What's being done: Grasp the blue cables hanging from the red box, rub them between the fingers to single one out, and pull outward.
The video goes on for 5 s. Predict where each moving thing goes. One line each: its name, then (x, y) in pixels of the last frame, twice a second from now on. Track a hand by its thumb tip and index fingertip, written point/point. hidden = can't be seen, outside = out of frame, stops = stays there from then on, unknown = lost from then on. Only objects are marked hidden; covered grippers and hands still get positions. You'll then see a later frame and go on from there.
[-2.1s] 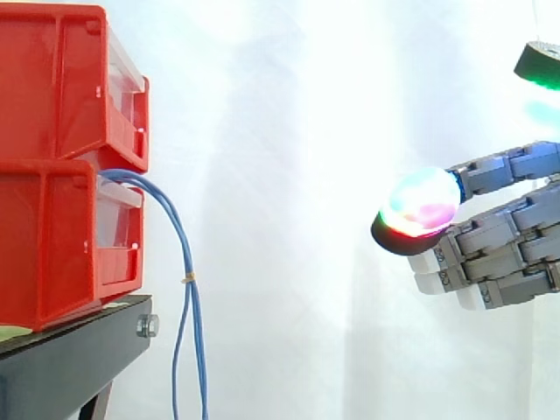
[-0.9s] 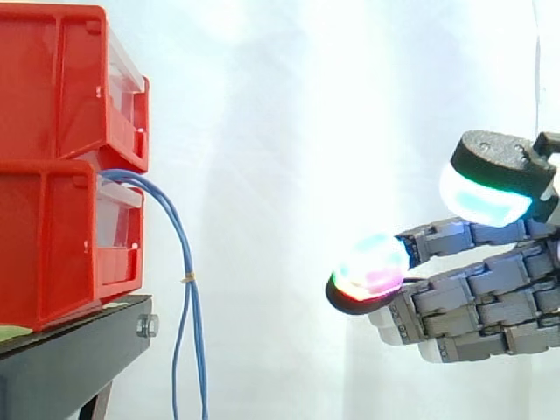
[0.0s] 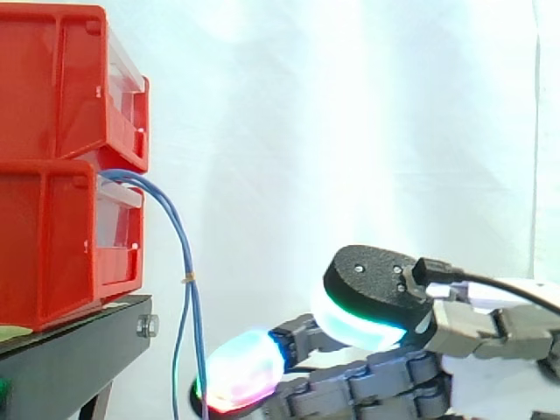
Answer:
bundle of blue cables: (187, 273) (174, 275) (187, 273) (182, 271) (177, 268) (174, 267) (167, 268) (161, 271) (172, 271) (185, 270) (207, 267)
five-fingered robot hand with glowing fingertips: (319, 306)/(207, 381) (270, 278)/(149, 341) (259, 311)/(147, 366) (250, 287)/(136, 360) (242, 264)/(125, 354) (237, 247)/(120, 347) (240, 253)/(115, 355) (245, 279)/(103, 377) (247, 302)/(100, 389) (248, 316)/(96, 395) (251, 276)/(97, 362)

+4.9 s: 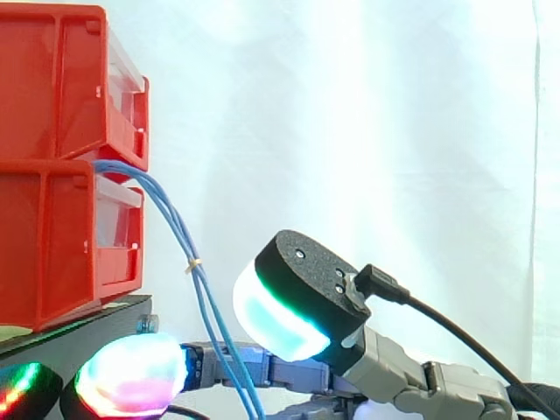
bundle of blue cables: (197, 270) (249, 255) (257, 256) (263, 253) (268, 242) (260, 243) (242, 228) (228, 208) (251, 206) (275, 219) (289, 228)
five-fingered robot hand with glowing fingertips: (243, 297)/(89, 381) (282, 192)/(128, 289) (307, 191)/(155, 294) (316, 194)/(174, 295) (312, 185)/(184, 285) (286, 195)/(190, 295) (254, 174)/(179, 276) (235, 143)/(152, 254) (237, 113)/(135, 235) (249, 130)/(160, 241) (269, 171)/(217, 260)

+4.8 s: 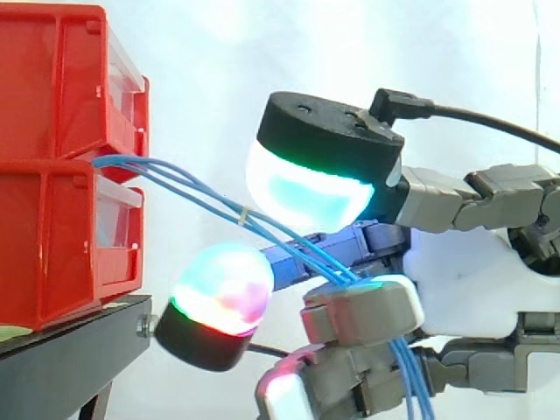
bundle of blue cables: (277, 237) (307, 215) (326, 192) (327, 182) (316, 173) (315, 170) (319, 146) (322, 153) (325, 160) (329, 155) (324, 200)
five-fingered robot hand with glowing fingertips: (258, 179)/(200, 273) (285, 159)/(243, 239) (284, 144)/(254, 199) (280, 143)/(249, 180) (287, 128)/(248, 177) (282, 126)/(258, 173) (295, 104)/(268, 137) (298, 78)/(264, 144) (290, 114)/(270, 156) (337, 150)/(291, 155) (338, 94)/(319, 226)

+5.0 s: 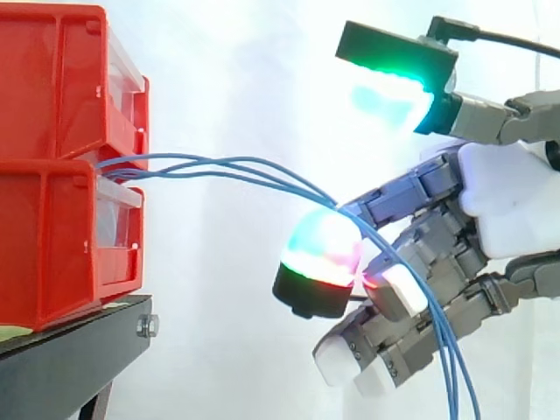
bundle of blue cables: (324, 200) (333, 186) (331, 165) (344, 164) (353, 150) (370, 146) (366, 149) (360, 154) (356, 150) (352, 145) (351, 143)
five-fingered robot hand with glowing fingertips: (338, 94)/(319, 226) (361, 150)/(331, 212) (366, 175)/(331, 190) (361, 127)/(335, 182) (368, 143)/(351, 170) (411, 157)/(370, 166) (397, 117)/(374, 170) (394, 139)/(377, 175) (378, 137)/(370, 169) (357, 125)/(359, 159) (370, 134)/(357, 162)

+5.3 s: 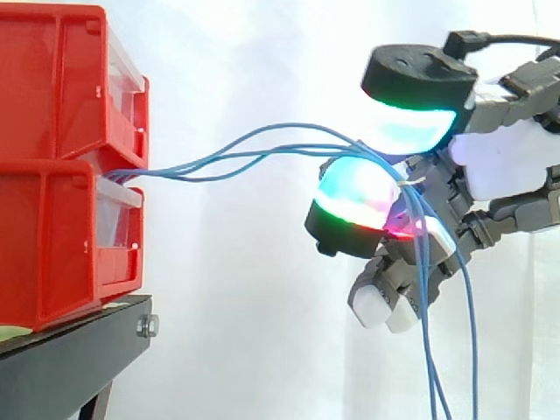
bundle of blue cables: (347, 149) (357, 149) (356, 137) (361, 153) (360, 156) (356, 151) (357, 161) (347, 160) (338, 149) stops
five-fingered robot hand with glowing fingertips: (367, 124)/(359, 168) (364, 135)/(365, 166) (387, 146)/(363, 154) (368, 110)/(370, 170) (370, 144)/(373, 172) (383, 145)/(368, 168) (352, 135)/(369, 174) (371, 146)/(369, 174) (385, 153)/(359, 165) (379, 142)/(360, 165) (372, 134)/(361, 164)

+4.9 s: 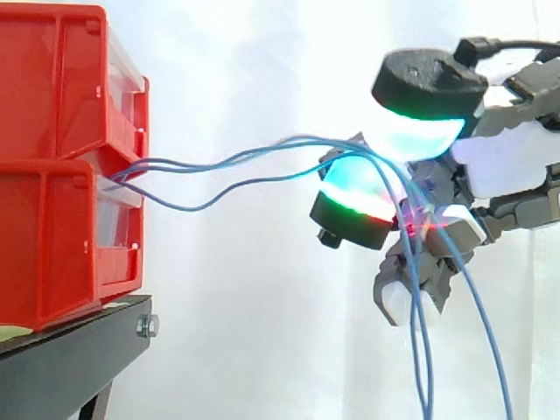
bundle of blue cables: (345, 148) (329, 154) (313, 160) (297, 166) (310, 150) (315, 138) (302, 129) (309, 133) (310, 133) (316, 131) (315, 143)
five-fingered robot hand with glowing fingertips: (374, 134)/(361, 165) (367, 133)/(357, 163) (361, 132)/(353, 162) (354, 130)/(349, 160) (339, 102)/(348, 137) (352, 31)/(353, 115) (357, 20)/(344, 108) (358, 63)/(347, 112) (364, 84)/(349, 115) (371, 85)/(355, 114) (387, 101)/(370, 130)

